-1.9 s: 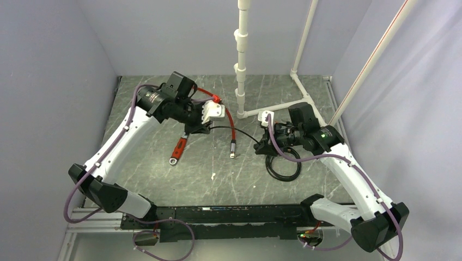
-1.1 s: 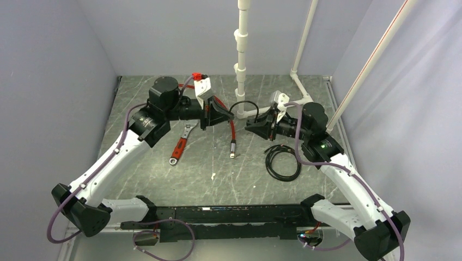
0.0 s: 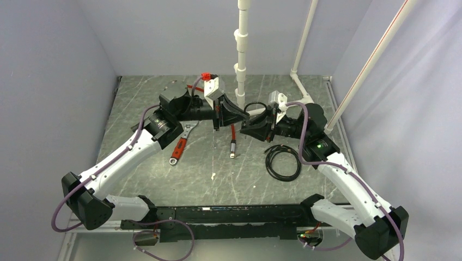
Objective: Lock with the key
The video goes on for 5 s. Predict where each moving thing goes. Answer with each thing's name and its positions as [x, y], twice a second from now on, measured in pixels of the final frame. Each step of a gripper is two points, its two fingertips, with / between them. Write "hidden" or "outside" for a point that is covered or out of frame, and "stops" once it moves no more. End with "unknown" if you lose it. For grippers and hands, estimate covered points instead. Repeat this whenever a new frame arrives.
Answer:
small padlock keys: [245, 136] [245, 140] [243, 142] [242, 144] [242, 146] [243, 147] [242, 147] [242, 144] [245, 138] [242, 139] [241, 145]
robot's left gripper: [249, 117]/[249, 117] [247, 121]/[247, 121] [246, 124]/[246, 124] [245, 127]/[245, 127] [246, 131]/[246, 131] [246, 132]/[246, 132] [244, 132]/[244, 132] [243, 127]/[243, 131] [232, 120]/[233, 133] [234, 119]/[235, 132] [251, 124]/[250, 131]
robot's right gripper: [240, 129]/[241, 125] [240, 133]/[241, 129] [239, 134]/[240, 130] [238, 136]/[239, 133] [239, 139]/[239, 136] [239, 140]/[239, 137] [238, 140]/[239, 137] [239, 135]/[240, 132] [241, 129]/[242, 126] [239, 130]/[240, 127] [238, 138]/[238, 134]

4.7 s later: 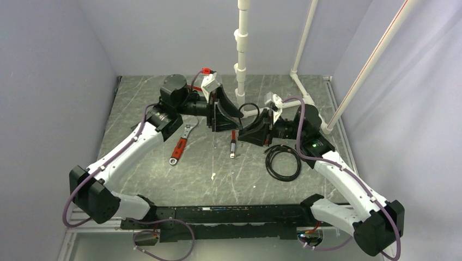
black cable padlock: [249, 118] [249, 119] [248, 119] [246, 118] [251, 112] [265, 98] [267, 97] [266, 99] [265, 100] stops
small padlock keys: [242, 144] [241, 146] [240, 148] [239, 147] [242, 138] [250, 121] [251, 119] [251, 120] [250, 127] stops
robot's left gripper: [243, 116]/[243, 127] [253, 126]/[253, 129] [251, 127]/[251, 127] [250, 127]/[250, 127] [245, 113]/[245, 127] [232, 108]/[235, 120] [248, 118]/[250, 125] [251, 120]/[252, 121] [251, 123]/[251, 123] [250, 130]/[250, 130] [249, 132]/[249, 133]
robot's right gripper: [238, 136]/[239, 133] [237, 139]/[238, 135] [238, 140]/[238, 130] [237, 138]/[237, 131] [238, 133]/[238, 130] [252, 109]/[253, 107] [253, 108]/[254, 107] [251, 110]/[251, 109] [249, 113]/[250, 111] [248, 117]/[248, 115] [247, 119]/[246, 117]

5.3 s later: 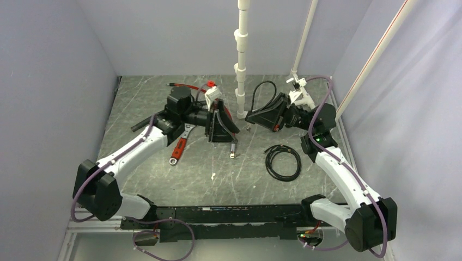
black cable padlock: [262, 102] [245, 117] [242, 120] [240, 119] [238, 119] [229, 106] [227, 100] [227, 100] [226, 99] [217, 82] [217, 105]
small padlock keys: [248, 128] [237, 145] [238, 148] [236, 148] [235, 147] [233, 135] [232, 129] [232, 127] [232, 127] [233, 143] [249, 137]
robot's left gripper: [239, 131]/[237, 141] [236, 109]/[236, 117] [246, 119]/[246, 122] [247, 119]/[247, 124] [244, 122]/[244, 122] [237, 104]/[237, 104] [235, 98]/[235, 98] [235, 96]/[235, 96] [233, 95]/[233, 95] [225, 80]/[225, 80] [223, 103]/[223, 103]
robot's right gripper: [248, 116]/[248, 114] [237, 133]/[236, 130] [233, 136]/[233, 134] [233, 136]/[232, 134] [233, 140]/[232, 133] [234, 134]/[235, 124] [230, 127]/[230, 122] [229, 123]/[229, 123] [231, 122]/[231, 122] [231, 139]/[231, 138] [248, 131]/[248, 131]

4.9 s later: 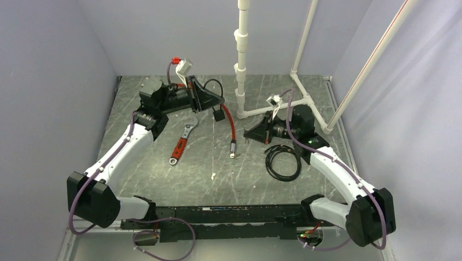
black cable padlock: [216, 102] [228, 127] [243, 134] [247, 136] stops
small padlock keys: [247, 138] [261, 134] [262, 135] [262, 136] [262, 136] [261, 136] [261, 136] hidden hidden [261, 136] [261, 136]
robot's left gripper: [223, 99]/[223, 99] [234, 126]/[234, 126] [249, 136]/[249, 136] [254, 134]/[254, 134] [250, 133]/[261, 133] [240, 124]/[255, 126] [201, 116]/[217, 121] [166, 111]/[184, 112] [164, 112]/[182, 112] [165, 112]/[183, 112] [161, 109]/[180, 110]
robot's right gripper: [244, 134]/[244, 134] [261, 130]/[261, 130] [263, 131]/[264, 131] [261, 132]/[267, 131] [260, 124]/[269, 121] [260, 120]/[271, 117] [251, 129]/[262, 125] [233, 135]/[243, 131] [230, 132]/[237, 129] [229, 134]/[235, 133] [230, 132]/[231, 132]

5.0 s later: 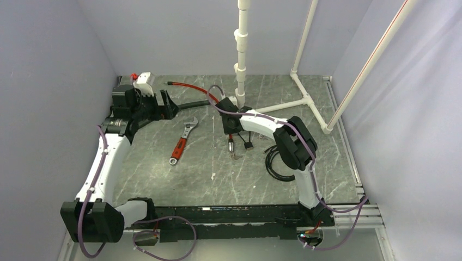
red cable lock: [216, 102] [211, 91] [200, 91] [197, 93] [194, 91] [190, 85] [189, 81] [202, 84] [197, 84] stops
silver keys of the red lock: [234, 156] [227, 138] [224, 138] [222, 139] [218, 138] [205, 148] [193, 156] hidden [245, 140] [241, 143] [244, 141]
robot's left gripper: [161, 108]/[179, 108] [150, 94]/[167, 96] [158, 79]/[168, 95] [179, 79]/[184, 96] [187, 82]/[187, 83] [172, 55]/[173, 56] [181, 49]/[182, 51] [187, 61]/[187, 63] [185, 62]/[185, 64] stops
robot's right gripper: [230, 132]/[230, 132] [223, 111]/[223, 110] [213, 108]/[214, 108] [211, 108]/[211, 108] [207, 106]/[208, 106] [202, 108]/[213, 102] [226, 107]/[239, 89] [235, 121]/[248, 108] [239, 116]/[253, 106] [235, 120]/[249, 110] [231, 127]/[246, 115]

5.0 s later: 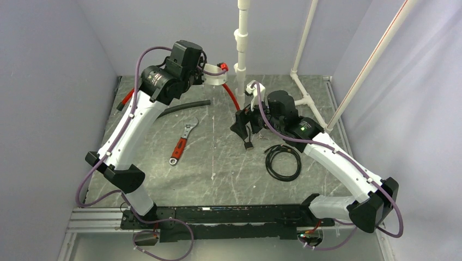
red cable lock: [196, 85] [196, 84] [198, 85] [203, 90] [206, 99] [206, 102] [204, 102] [205, 99] [212, 89] [214, 78] [216, 69]
silver keys of the red lock: [244, 141] hidden hidden [244, 148] [251, 158] [247, 160] [238, 159] [244, 149] [248, 138] [244, 133] [241, 130]
robot's left gripper: [183, 64]/[184, 66] [183, 64]/[183, 66] [182, 64]/[182, 66] [188, 78]/[188, 80] [191, 81]/[192, 83] [191, 86]/[192, 88] [194, 87]/[195, 89] [197, 91]/[197, 93] [169, 86]/[183, 99] [165, 99]/[175, 106] [177, 92]/[178, 92]
robot's right gripper: [231, 127]/[246, 115] [236, 126]/[248, 118] [238, 127]/[242, 124] [238, 143]/[238, 137] [238, 144]/[241, 132] [236, 134]/[243, 118] [230, 129]/[232, 125] [236, 118]/[237, 116] [244, 104]/[245, 102] [246, 97]/[247, 95] [245, 95]/[246, 93]

